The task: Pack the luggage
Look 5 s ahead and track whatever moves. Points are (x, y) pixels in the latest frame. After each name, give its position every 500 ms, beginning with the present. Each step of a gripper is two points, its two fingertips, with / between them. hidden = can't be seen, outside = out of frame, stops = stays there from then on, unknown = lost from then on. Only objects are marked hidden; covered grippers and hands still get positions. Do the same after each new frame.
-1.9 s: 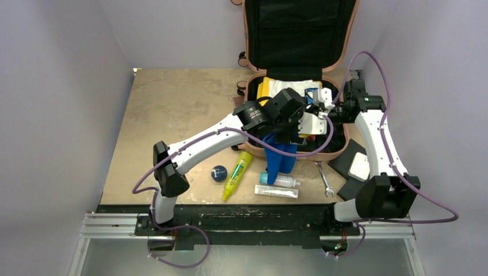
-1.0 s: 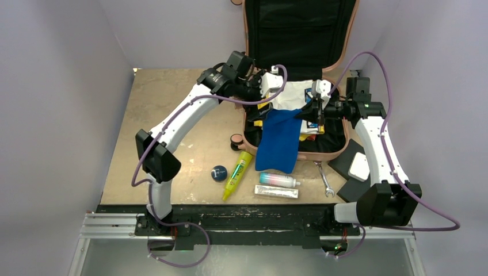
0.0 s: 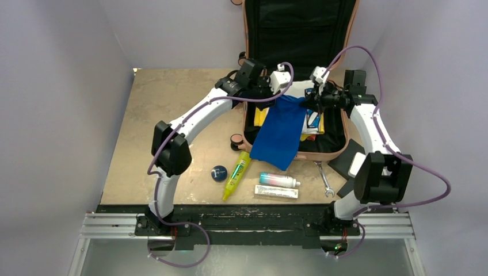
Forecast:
blue folded cloth: (280, 132) (288, 124) (295, 111) (295, 107) stops
robot's left gripper: (275, 104)/(275, 104) (282, 101)/(282, 102) (281, 88)/(282, 89) (281, 86)/(281, 87) (264, 72)/(279, 85) (258, 71)/(275, 84) (217, 78)/(237, 90) (223, 124)/(236, 140) (232, 144)/(245, 161) (235, 159)/(244, 171) (240, 167)/(243, 171)
robot's right gripper: (300, 103)/(300, 103) (308, 93)/(308, 93) (307, 80)/(307, 80) (307, 77)/(308, 77) (311, 75)/(323, 67) (299, 89)/(305, 83) (282, 114)/(283, 114) (289, 114)/(295, 99) (293, 121)/(299, 105) stops

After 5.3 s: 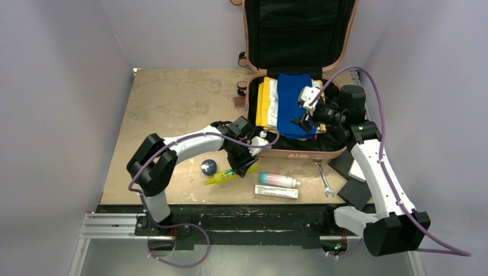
yellow-green tube: (232, 174) (255, 108) stops
robot's left gripper: (242, 170)/(244, 175) (260, 101)/(265, 104) (256, 97)/(262, 97) (253, 95)/(260, 94) (247, 87)/(266, 87) (213, 98)/(231, 114) (201, 122)/(216, 141) (187, 122)/(204, 138) (183, 121)/(201, 136) stops
robot's right gripper: (290, 119)/(298, 102) (292, 115)/(302, 99) (293, 115)/(303, 99) (293, 115)/(303, 99) (293, 115)/(303, 99) (290, 136)/(296, 111) (282, 172)/(277, 149) (274, 179)/(270, 162) (271, 178)/(268, 162) (270, 182)/(268, 169) (268, 176)/(267, 166)

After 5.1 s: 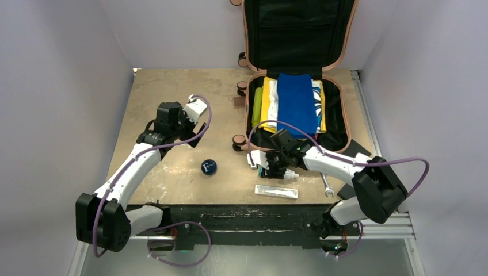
pink and teal bottle: (278, 174) (278, 175) (274, 157) (307, 108) (330, 112) stops
long white box: (276, 191) (276, 191) (276, 191) (276, 191) (276, 191) (276, 191) (276, 191) (276, 191) (276, 191) (276, 190) (277, 176)
robot's right gripper: (268, 177)/(266, 165) (271, 179)/(270, 169) (265, 161)/(265, 150) (298, 106)/(306, 97) (323, 106)/(333, 103) (324, 103)/(340, 100) (323, 91)/(345, 77) (271, 166)/(269, 140) (268, 204)/(260, 182) (266, 196)/(262, 180) (262, 184)/(261, 178)

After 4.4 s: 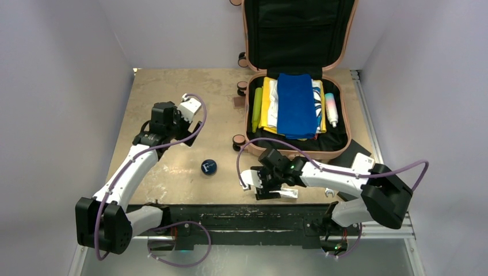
long white box: (276, 191) (276, 182) (280, 138) (322, 112) (331, 108) stops
small brown square case: (239, 101) (239, 101) (239, 101) (239, 101) (239, 101) (239, 101) (239, 101) (239, 101) (220, 101) hidden (237, 101)
robot's left gripper: (176, 120)/(195, 133) (175, 120)/(195, 133) (175, 120)/(195, 133) (177, 120)/(196, 133) (186, 90)/(206, 99) (203, 92)/(221, 95) (218, 90)/(236, 94) (219, 93)/(238, 98) (203, 95)/(221, 100) (208, 96)/(226, 99) (237, 94)/(239, 95)
robot's right gripper: (265, 196)/(262, 179) (264, 188)/(263, 183) (266, 136)/(267, 131) (316, 88)/(321, 85) (329, 95)/(334, 94) (324, 96)/(345, 91) (326, 85)/(349, 80) (326, 84)/(350, 79) (325, 80)/(349, 75) stops

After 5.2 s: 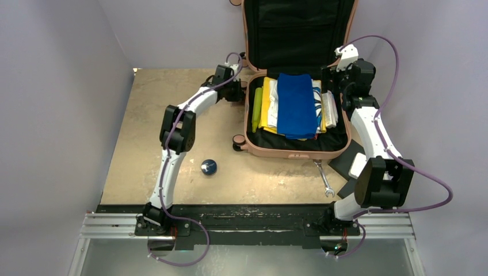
small brown square case: (237, 101) hidden hidden (223, 96) (225, 96) (225, 96) (225, 96) (225, 97) (225, 98) hidden hidden
robot's left gripper: (243, 100)/(244, 100) (247, 101)/(248, 101) (240, 104)/(241, 104) (215, 97)/(227, 98) (216, 87)/(235, 88) (213, 97)/(232, 97) (217, 97)/(235, 95) (218, 96)/(232, 96) (214, 100)/(227, 101) (207, 106)/(220, 108) (209, 85)/(223, 90)
robot's right gripper: (323, 80)/(347, 75) (323, 80)/(347, 75) (323, 78)/(347, 73) (319, 77)/(343, 71) (320, 72)/(344, 64) (320, 70)/(346, 61) (318, 73)/(342, 63) (316, 73)/(340, 62) (318, 71)/(343, 59) (311, 84)/(333, 69) (310, 89)/(331, 74)

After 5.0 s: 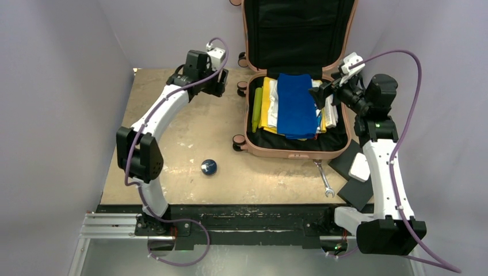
robot's left gripper: (210, 84)/(224, 90) (261, 105)/(266, 121) (267, 125)/(264, 140) (269, 134)/(266, 148) (269, 134)/(267, 148) (269, 127)/(267, 146) (243, 107)/(246, 129) (213, 142)/(219, 162) (208, 153)/(214, 172) (205, 157)/(211, 175) (208, 163)/(211, 173)

